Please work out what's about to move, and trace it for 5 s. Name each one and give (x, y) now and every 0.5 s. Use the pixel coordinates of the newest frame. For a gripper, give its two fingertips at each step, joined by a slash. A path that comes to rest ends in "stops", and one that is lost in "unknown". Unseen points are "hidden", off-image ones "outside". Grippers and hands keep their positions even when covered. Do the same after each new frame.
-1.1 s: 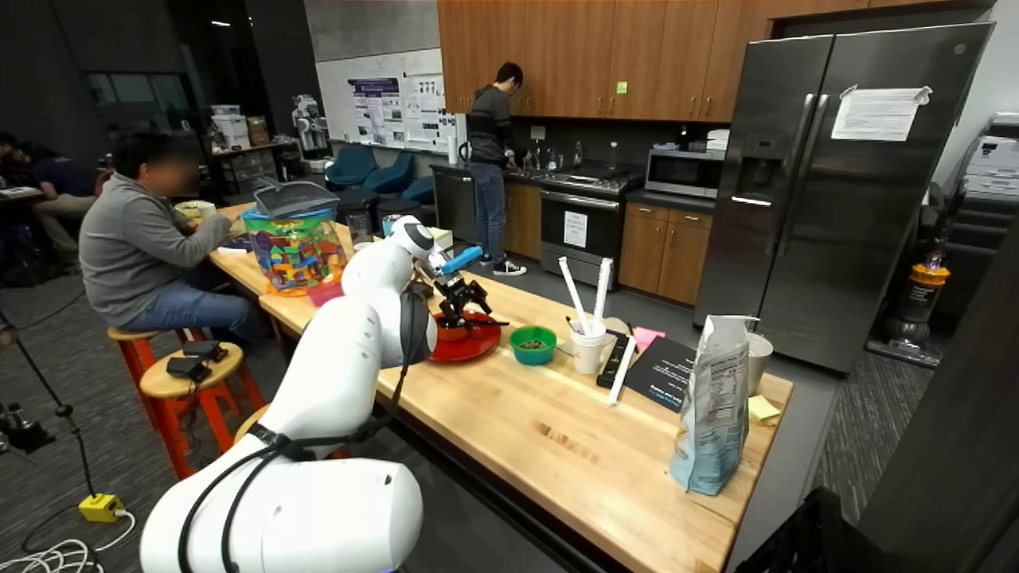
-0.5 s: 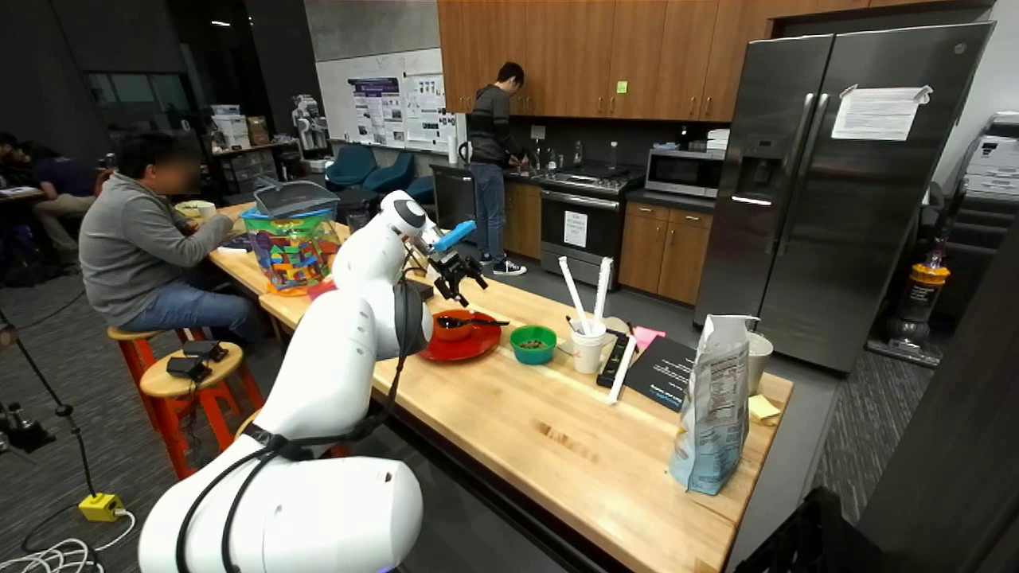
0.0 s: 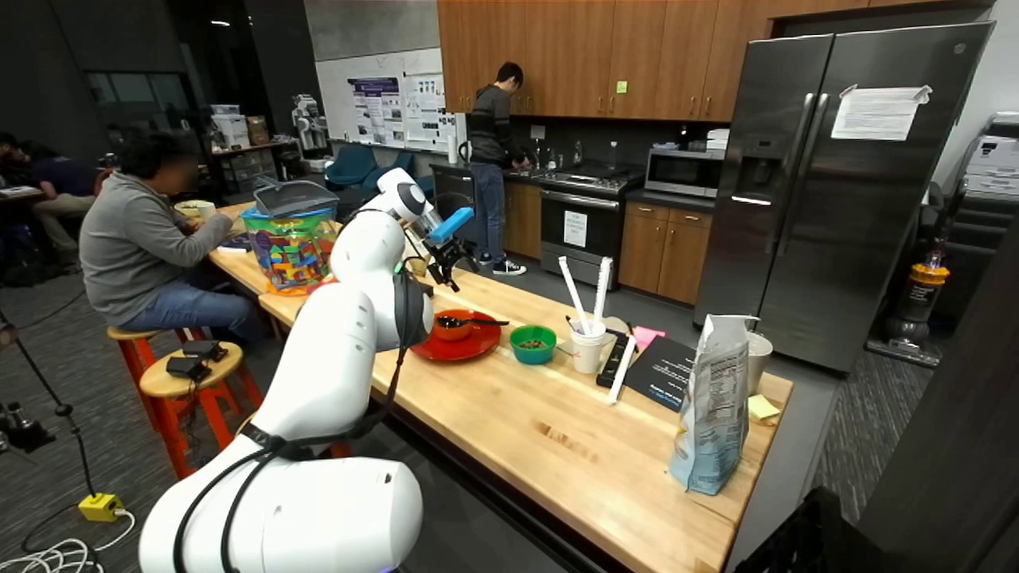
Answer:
gripper: (477, 270)/(459, 289) (464, 272)/(447, 291) (447, 279)/(430, 298) (444, 280)/(427, 300) (443, 281)/(426, 300) (413, 284)/(396, 303) (383, 270)/(363, 290) (380, 256)/(356, 276) (377, 253)/(351, 273) stops

